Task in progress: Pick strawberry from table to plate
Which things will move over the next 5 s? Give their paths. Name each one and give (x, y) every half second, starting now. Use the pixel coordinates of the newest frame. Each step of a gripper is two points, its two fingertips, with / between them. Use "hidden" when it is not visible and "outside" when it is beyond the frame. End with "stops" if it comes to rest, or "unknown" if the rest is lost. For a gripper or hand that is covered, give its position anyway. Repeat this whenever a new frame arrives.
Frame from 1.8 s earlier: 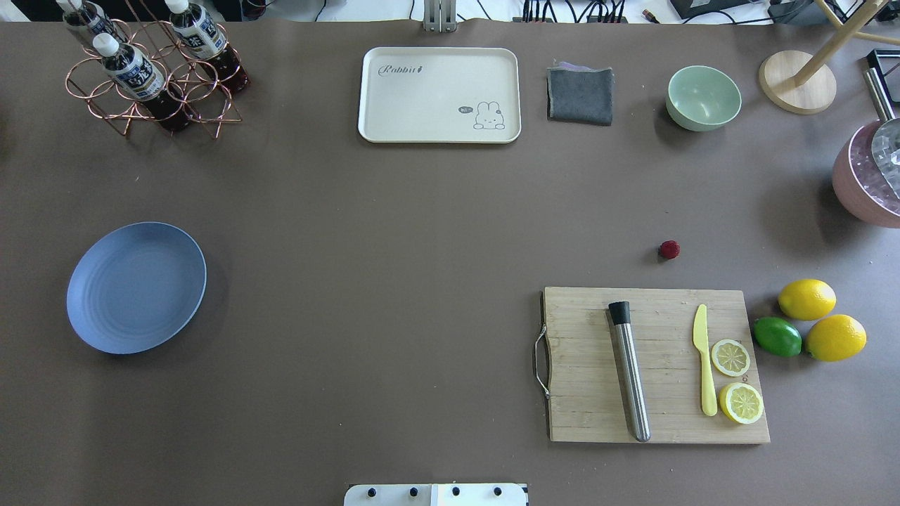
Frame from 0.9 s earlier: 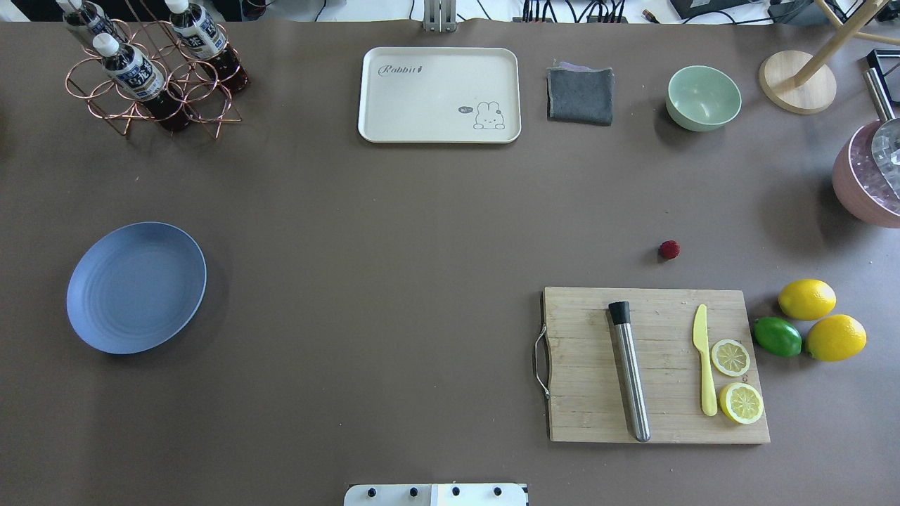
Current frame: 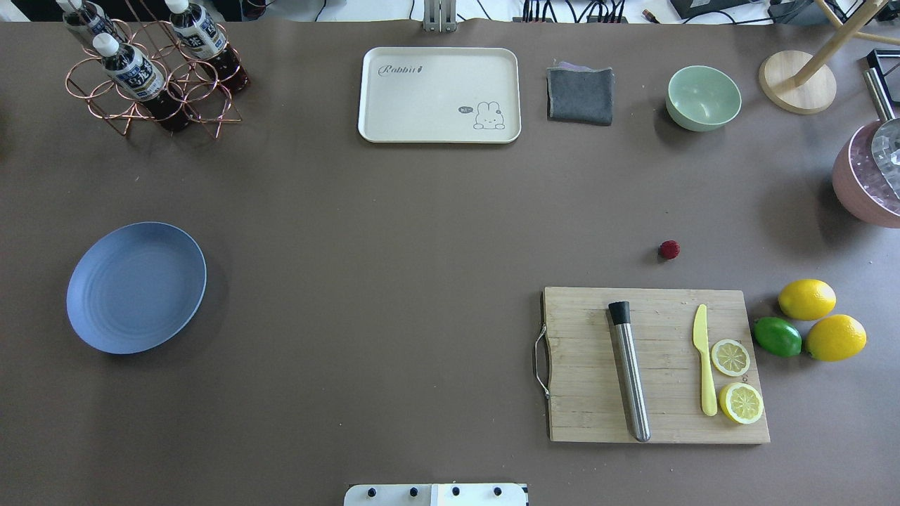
robot's left gripper: outside outside outside outside outside outside outside outside/(39, 254) (52, 248)/(88, 253) (69, 257)/(101, 263) (84, 265)/(106, 270)
robot's right gripper: outside outside outside outside outside outside (883, 222)/outside (868, 225)/outside stops

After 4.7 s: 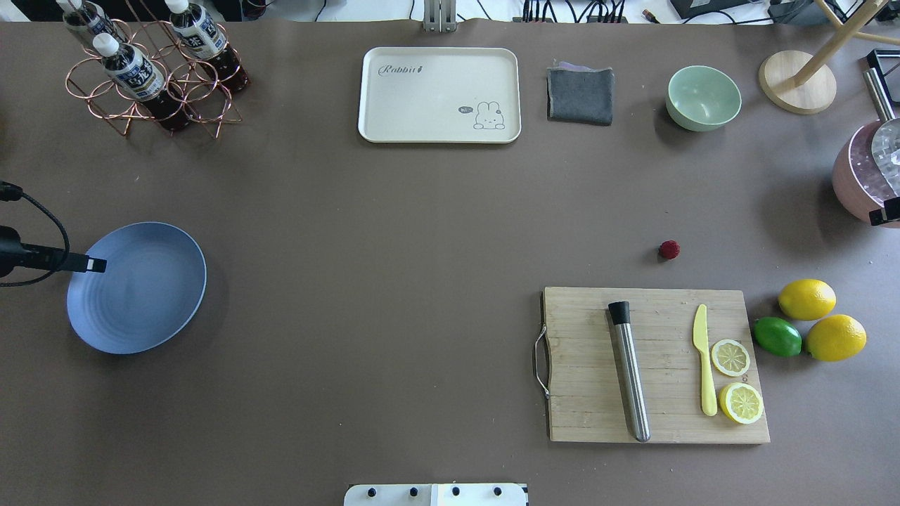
blue plate: (136, 287) (136, 287) (148, 287) (190, 262) (242, 227) (300, 214) (365, 227) (431, 240) (440, 244) stops
robot's left gripper: (74, 260)/(104, 266) (88, 267)/(106, 271) (92, 267)/(105, 270) (110, 262)/(111, 262) (166, 222)/(167, 222) (252, 200)/(254, 200) (347, 223)/(348, 223) (374, 237)/(375, 237) (352, 230)/(382, 227) (245, 202)/(295, 205) (18, 166)/(69, 183)
robot's right gripper: (869, 225)/outside (869, 224)/outside (870, 225)/outside (870, 226)/outside (870, 226)/outside (869, 226)/outside (869, 226)/outside (866, 225)/outside (818, 208)/(865, 204) (715, 202)/(762, 201) (665, 216)/(715, 217)

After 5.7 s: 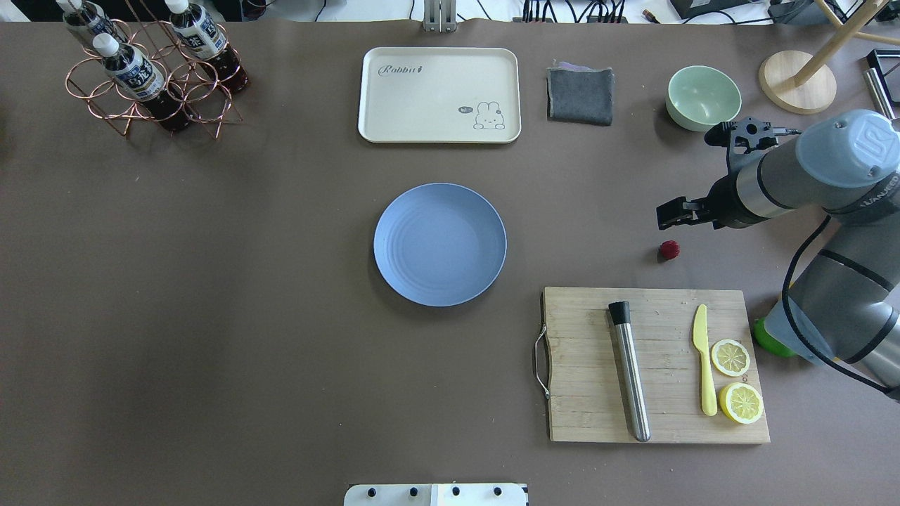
red strawberry: (669, 250) (669, 250) (669, 250) (669, 250) (669, 250) (667, 250) (660, 247) (606, 236) (518, 238) (443, 239) hidden
robot's right gripper: (658, 227)/(707, 227) (656, 244)/(704, 243) (639, 253)/(683, 252) (637, 254)/(677, 252) (640, 255)/(678, 253) (643, 255)/(675, 254) (640, 247)/(657, 247) (599, 229)/(615, 232) (501, 240)/(518, 245) (428, 240)/(445, 245) (425, 250)/(442, 254)

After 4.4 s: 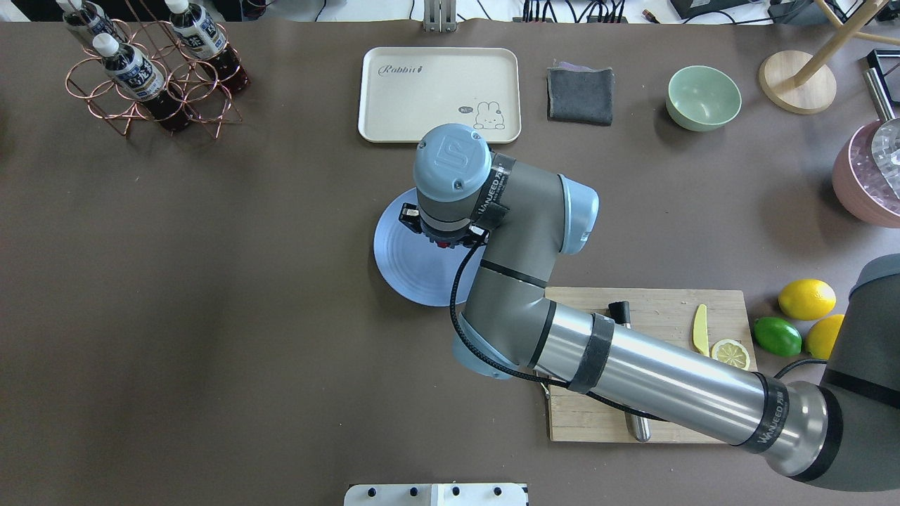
robot's right gripper: (434, 238)/(451, 242) (425, 249)/(442, 253) (425, 249)/(442, 254) (412, 223)/(459, 236) (471, 177)/(522, 187) (629, 165)/(684, 165) (788, 180)/(846, 170) outside outside stops

